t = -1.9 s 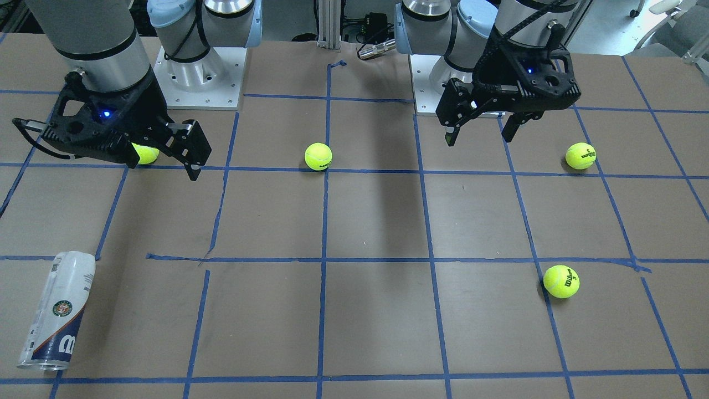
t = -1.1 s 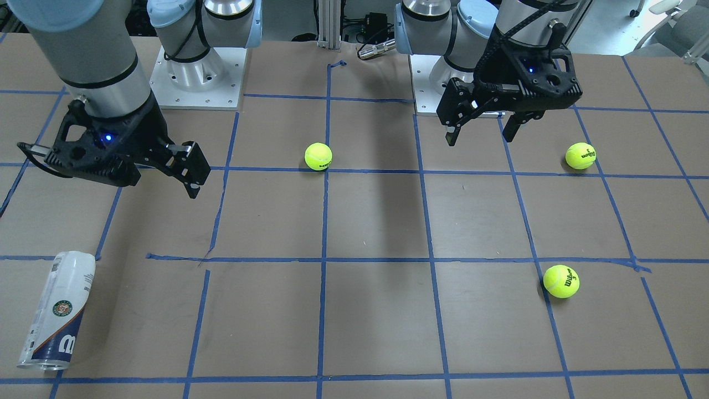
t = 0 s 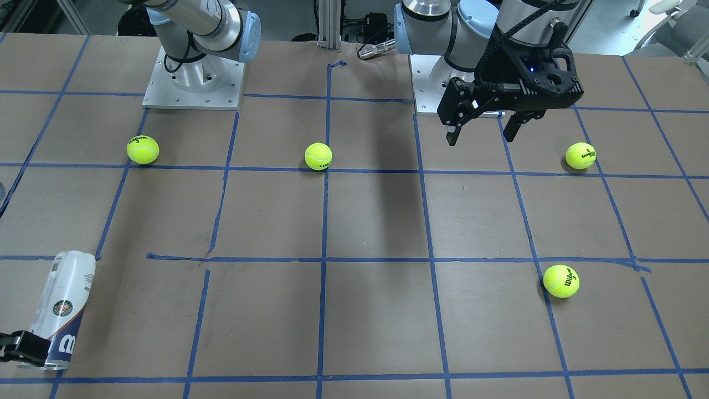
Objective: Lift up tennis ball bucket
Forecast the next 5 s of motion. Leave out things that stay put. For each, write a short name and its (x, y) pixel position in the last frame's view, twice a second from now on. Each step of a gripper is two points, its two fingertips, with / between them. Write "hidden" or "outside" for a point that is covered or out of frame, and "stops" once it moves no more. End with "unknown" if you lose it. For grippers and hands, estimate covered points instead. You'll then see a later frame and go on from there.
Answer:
clear tennis ball can with white and blue label: (59, 310) (59, 310) (59, 310) (59, 310) (61, 309) (77, 303) (96, 295) (160, 286) (227, 277) (275, 272) (299, 274)
robot's right gripper: (42, 359)/outside (62, 372)/(8, 375) (72, 363)/(21, 367) (75, 356)/(26, 358) (74, 355)/(32, 357) (61, 351)/(19, 354) (120, 334)/(77, 348) (202, 297)/(163, 322) (272, 272)/(248, 306) (339, 267)/(329, 299) (365, 265)/(363, 296)

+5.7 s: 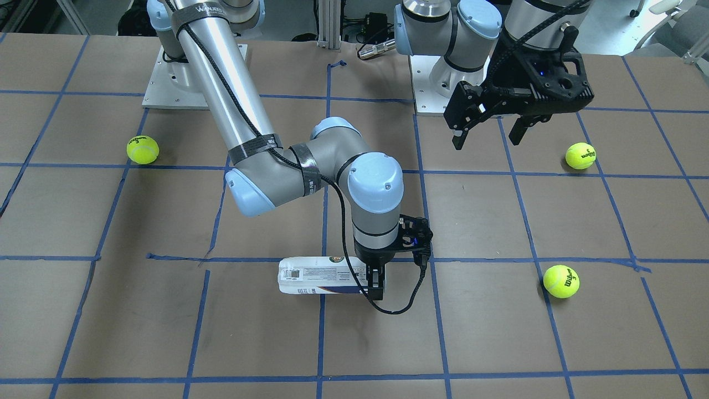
clear tennis ball can with white and blue label: (331, 276) (338, 273) (346, 270) (351, 268) stops
robot's left gripper: (511, 142)/(458, 147) (512, 144)/(459, 149) (510, 146)/(458, 150) (508, 147)/(456, 152) (503, 159)/(451, 160) (475, 206)/(428, 201) (462, 256)/(420, 249) (424, 269)/(388, 260) (400, 276)/(374, 269) (382, 272)/(373, 269) (371, 263)/(368, 262)
robot's right gripper: (376, 262)/(375, 292) (385, 258)/(382, 287) (394, 252)/(387, 289) (380, 257)/(375, 296) (322, 275)/(305, 319) (242, 242)/(204, 287) (204, 178)/(145, 209) (205, 168)/(141, 181) (198, 165)/(133, 168) (176, 161)/(110, 156) (178, 162)/(112, 157)

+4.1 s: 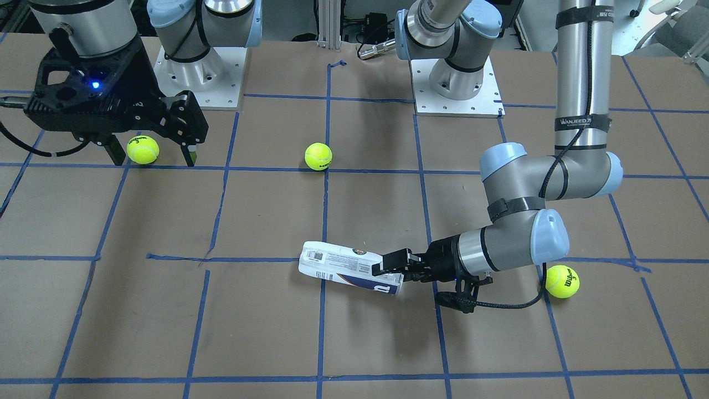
clear tennis ball can with white and blue label: (351, 268) (350, 265) (349, 262) (363, 268) (391, 282) (402, 292) (401, 298) (400, 305) stops
robot's left gripper: (394, 275)/(372, 269) (379, 270)/(374, 269) (370, 259)/(368, 259) (383, 266)/(380, 266) (398, 271)/(395, 271) (379, 284)/(375, 284) (371, 290)/(368, 290) (375, 294)/(358, 292) (397, 255)/(341, 251) (413, 154)/(356, 149) (480, 128)/(423, 126)
robot's right gripper: (191, 163)/(126, 162) (175, 161)/(109, 156) (179, 163)/(113, 158) (181, 154)/(115, 151) (178, 140)/(111, 137) (177, 140)/(109, 136) (175, 143)/(106, 139) (175, 143)/(107, 139) (173, 144)/(105, 140) (162, 159)/(94, 154) (154, 172)/(86, 166)

